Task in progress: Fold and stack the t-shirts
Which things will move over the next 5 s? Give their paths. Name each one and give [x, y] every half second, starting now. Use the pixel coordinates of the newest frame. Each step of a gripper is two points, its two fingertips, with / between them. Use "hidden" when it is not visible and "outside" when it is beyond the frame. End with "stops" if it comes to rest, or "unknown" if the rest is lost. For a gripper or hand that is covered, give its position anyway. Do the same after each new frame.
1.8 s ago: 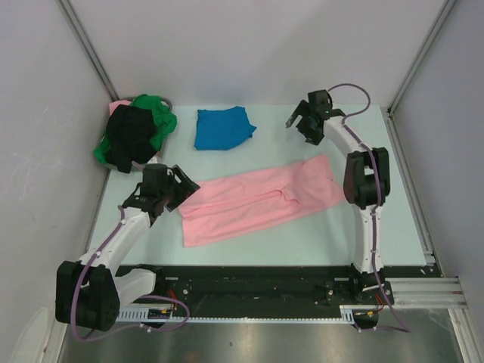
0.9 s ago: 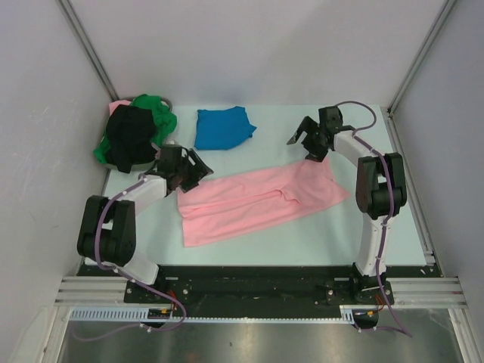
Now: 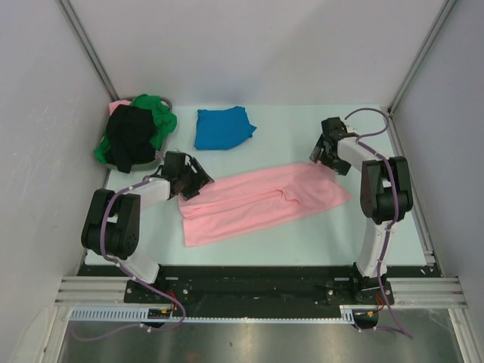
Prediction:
pink t-shirt: [262, 200] [262, 200] [262, 200] [262, 200] [261, 200] [261, 194] [266, 182] [275, 172] stops
robot's left gripper: [199, 192]/[212, 181] [192, 183]/[207, 171] [189, 190]/[204, 179] [190, 194]/[205, 183] [190, 195]/[206, 184] [189, 195]/[205, 184] [195, 196]/[210, 185] [205, 202]/[221, 193] [204, 209]/[221, 201] [218, 208]/[235, 202] [210, 209]/[228, 203]
robot's right gripper: [317, 162]/[339, 172] [326, 162]/[348, 178] [328, 204]/[344, 223] [322, 195]/[334, 214] [322, 199]/[325, 203] [328, 187]/[328, 187] [322, 142]/[322, 142] [323, 130]/[342, 142] [288, 197]/[310, 209] [269, 229]/[289, 239] [263, 229]/[269, 232]

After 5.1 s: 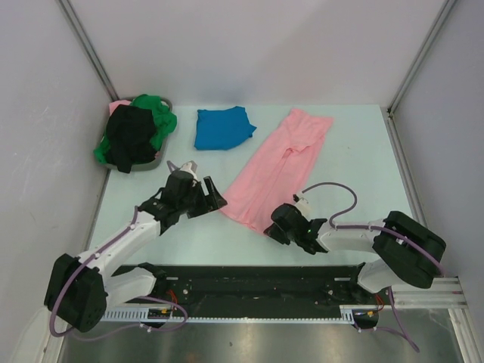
pink t-shirt: [275, 172] [284, 181] [291, 187] [291, 188] [291, 188] [291, 188] [292, 188] [295, 191] stops
robot's left gripper: [208, 208]/[226, 202] [213, 219]/[231, 214] [225, 224]/[243, 221] [225, 222]/[243, 218] [224, 221]/[242, 218] [223, 223]/[241, 219] [223, 223]/[241, 219] [224, 224]/[242, 220] [240, 229]/[259, 228] [256, 236]/[273, 237] [262, 245]/[266, 245]
robot's right gripper: [267, 232]/[267, 232] [296, 245]/[296, 245] [300, 250]/[324, 258] [278, 242]/[294, 246] [273, 244]/[281, 245] [277, 245]/[277, 245] [288, 243]/[288, 243] [293, 253]/[302, 255] [295, 230]/[320, 241] [311, 229]/[336, 241] [312, 231]/[337, 243]

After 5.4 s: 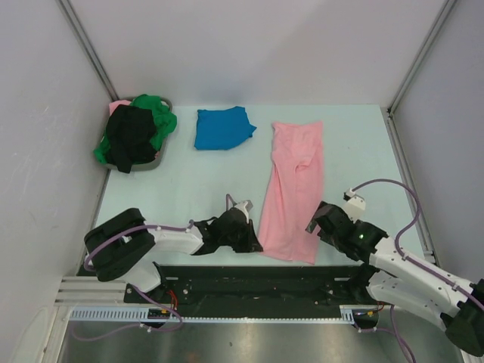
pink t-shirt: [294, 194] [295, 200] [295, 204] stops
robot's left gripper: [262, 249]/[262, 249] [267, 262]/[268, 262] [271, 266]/[271, 266] [272, 267]/[273, 268] [272, 269]/[273, 269] [272, 269]/[273, 269] [269, 267]/[270, 268] [261, 261]/[264, 261] [267, 262]/[271, 263] [267, 269]/[267, 269] [266, 267]/[266, 267]
robot's right gripper: [311, 224]/[335, 236] [276, 175]/[300, 181] [263, 146]/[281, 153] [252, 127]/[269, 133] [253, 136]/[270, 141] [257, 131]/[274, 137] [256, 126]/[273, 133] [280, 106]/[300, 116] [304, 189]/[327, 198] [313, 233]/[334, 245] [314, 252]/[333, 262]

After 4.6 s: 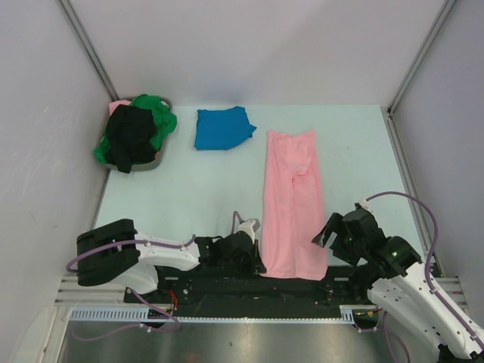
pink t-shirt: [293, 206] [293, 206] [293, 206] [293, 206] [293, 204] [293, 196] [293, 185] [293, 180] [292, 177] stops
robot's left gripper: [266, 270]/[266, 270] [267, 267]/[267, 267] [269, 263]/[269, 263] [268, 263]/[268, 263] [268, 262]/[268, 262] [278, 237]/[278, 237] [276, 211]/[276, 211] [272, 190]/[272, 190] [258, 162]/[277, 155] [238, 208]/[258, 204] [251, 217]/[267, 211]
robot's right gripper: [313, 241]/[334, 253] [314, 258]/[332, 267] [312, 267]/[328, 274] [314, 268]/[329, 275] [322, 270]/[322, 270] [318, 246]/[318, 246] [323, 217]/[323, 217] [316, 188]/[316, 188] [313, 162]/[331, 178] [326, 178]/[347, 194] [322, 205]/[342, 219]

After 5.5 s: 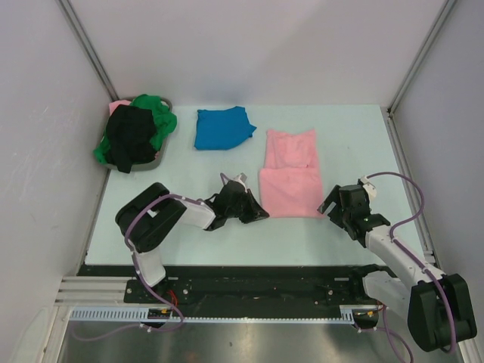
pink t-shirt: [291, 176] [291, 176] [283, 188] [276, 201] [272, 194] [271, 186] [269, 179] [266, 174] stops
robot's left gripper: [268, 215]/[268, 215] [268, 215]/[268, 215] [266, 220]/[266, 220] [259, 249]/[259, 249] [260, 226]/[260, 226] [248, 196]/[248, 196] [240, 175]/[240, 175] [227, 175]/[240, 164] [221, 173]/[238, 160] [220, 202]/[237, 193] [211, 210]/[229, 202]
robot's right gripper: [321, 207]/[340, 220] [320, 210]/[330, 218] [322, 216]/[322, 216] [315, 230]/[315, 230] [313, 214]/[313, 214] [301, 171]/[301, 171] [290, 152]/[290, 152] [278, 142]/[288, 150] [285, 130]/[305, 142] [247, 168]/[269, 169] [243, 175]/[264, 176]

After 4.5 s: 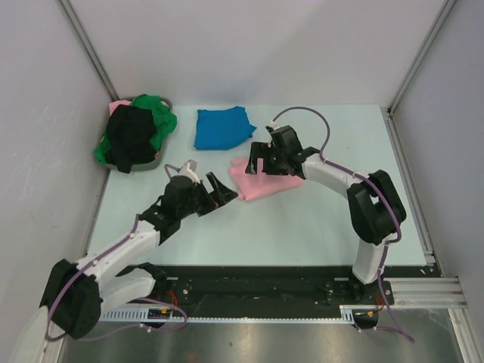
pink t-shirt: [265, 174] [264, 172] [264, 172] [264, 172] [264, 172] [264, 172] [264, 173] [264, 174] [264, 176] [265, 179] [265, 184]
robot's left gripper: [218, 202]/[236, 193] [211, 212]/[229, 204] [212, 216]/[230, 208] [201, 215]/[219, 205] [197, 217]/[215, 205] [204, 211]/[220, 198] [225, 201]/[235, 185] [242, 205]/[249, 188] [249, 202]/[255, 186] [253, 199]/[259, 183] [253, 199]/[254, 196]
robot's right gripper: [247, 171]/[268, 172] [243, 174]/[263, 175] [250, 162]/[274, 155] [277, 222]/[287, 199] [276, 207]/[282, 186] [274, 193]/[275, 189] [274, 192]/[274, 192] [274, 192]/[274, 192] [272, 191]/[272, 191] [272, 189]/[272, 189] [272, 196]/[272, 195]

